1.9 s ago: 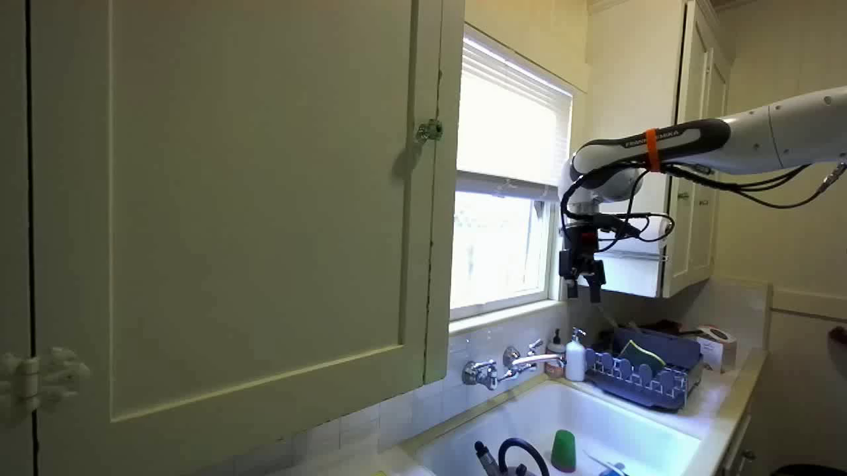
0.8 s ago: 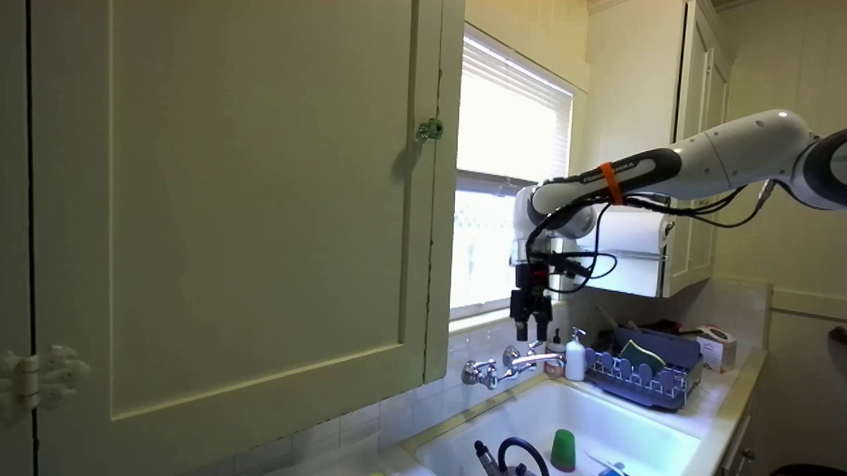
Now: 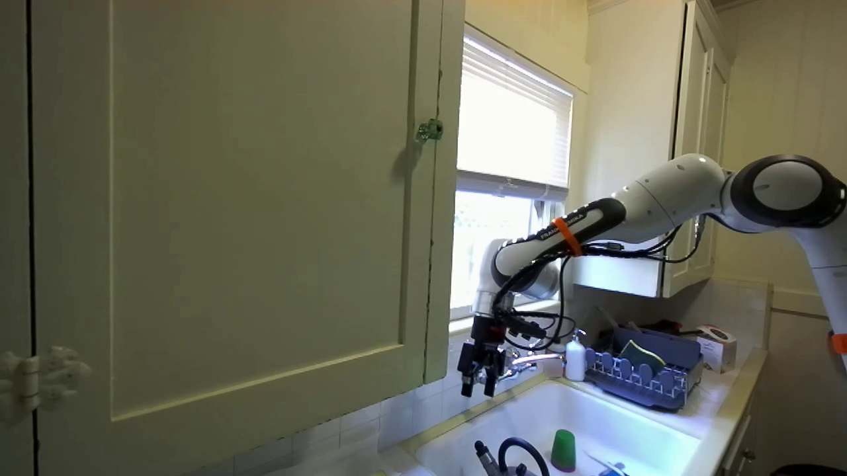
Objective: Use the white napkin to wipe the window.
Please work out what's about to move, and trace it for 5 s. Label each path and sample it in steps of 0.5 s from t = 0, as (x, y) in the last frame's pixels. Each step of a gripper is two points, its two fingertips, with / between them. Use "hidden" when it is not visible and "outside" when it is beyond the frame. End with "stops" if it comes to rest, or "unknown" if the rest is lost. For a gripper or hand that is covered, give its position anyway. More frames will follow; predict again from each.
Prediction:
white napkin: hidden hidden hidden hidden hidden hidden hidden hidden (467, 472) (518, 406) (547, 363)
gripper: (488, 395)/(468, 396) (478, 399)/(459, 402) (464, 437)/(443, 444) outside outside outside outside outside (455, 455)/(455, 455) (516, 361)/(515, 361) (548, 303)/(548, 303)

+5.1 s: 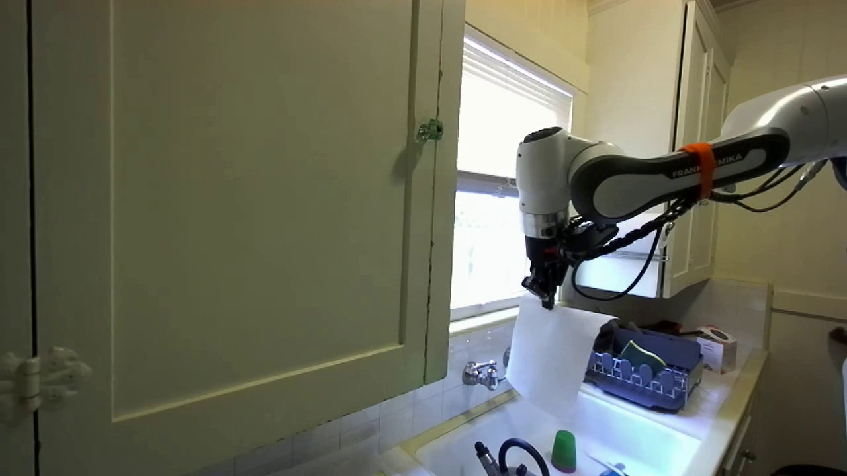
white napkin: (552, 354) (531, 318) (496, 292) (471, 280) (467, 273) (463, 265) (455, 262) (451, 265) (457, 263) (468, 260) (479, 256)
gripper: (548, 305)/(548, 305) (539, 276)/(539, 277) (495, 261)/(495, 261) (473, 258)/(473, 258) (469, 244)/(469, 244) (461, 237)/(461, 237) (455, 238)/(454, 238) (451, 243)/(451, 243) (451, 243)/(451, 243) (481, 232)/(481, 232) (498, 226)/(498, 226)

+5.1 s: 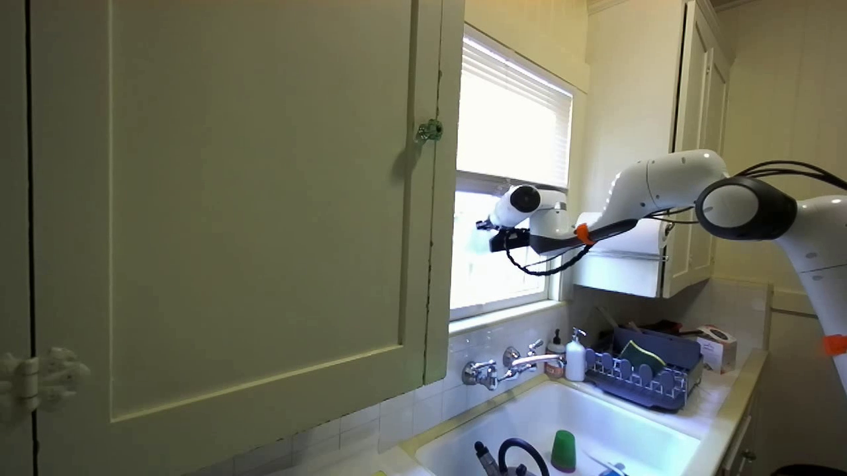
white napkin: (482, 255) (463, 258) (459, 263) (477, 270) (491, 278) (468, 286) (447, 287) (457, 285) (466, 286) (462, 290) (459, 293)
gripper: (489, 227)/(489, 227) (452, 236)/(452, 236) (450, 238)/(450, 238) (486, 248)/(486, 248) (498, 254)/(498, 254) (469, 266)/(468, 266) (445, 267)/(445, 267) (455, 265)/(455, 265) (490, 254)/(490, 254) (496, 256)/(496, 257) (462, 275)/(462, 275)

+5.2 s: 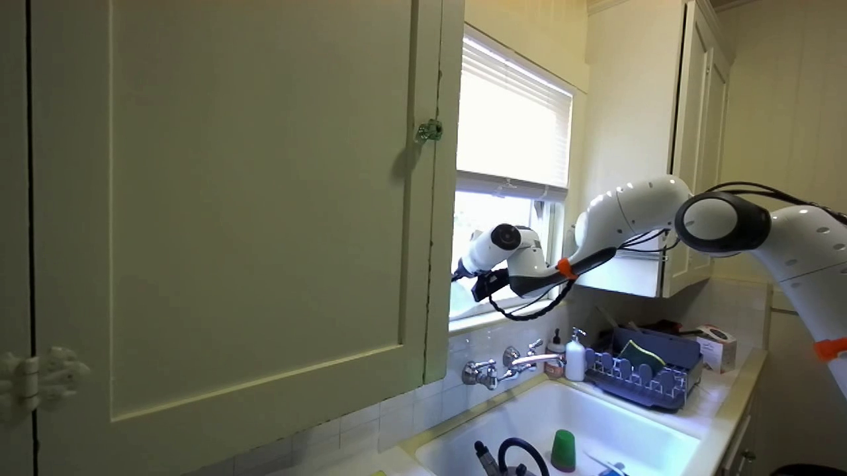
white napkin: (458, 295) (469, 293) (481, 292) (486, 291) (468, 294) (447, 300) (436, 303) (438, 323) (449, 368) (478, 420) (463, 454)
gripper: (454, 279)/(454, 279) (454, 287)/(454, 287) (485, 280)/(485, 280) (491, 271)/(490, 271) (472, 276)/(472, 276) (440, 282)/(440, 283) (424, 289)/(424, 289) (440, 293)/(440, 293) (452, 333)/(452, 333) (494, 407)/(494, 408) (488, 402)/(488, 402)

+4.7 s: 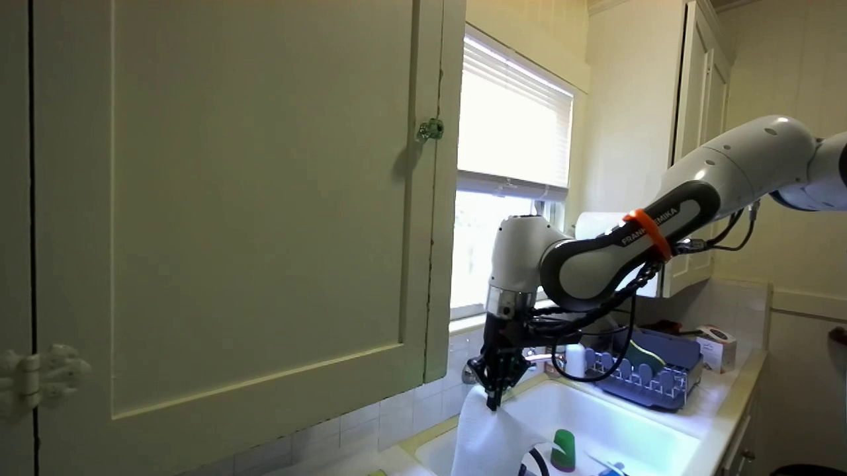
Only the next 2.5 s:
white napkin: (491, 444) (438, 462) (398, 475) hidden hidden hidden
gripper: (493, 406)/(492, 406) (460, 406)/(460, 406) outside outside outside (588, 472)/outside

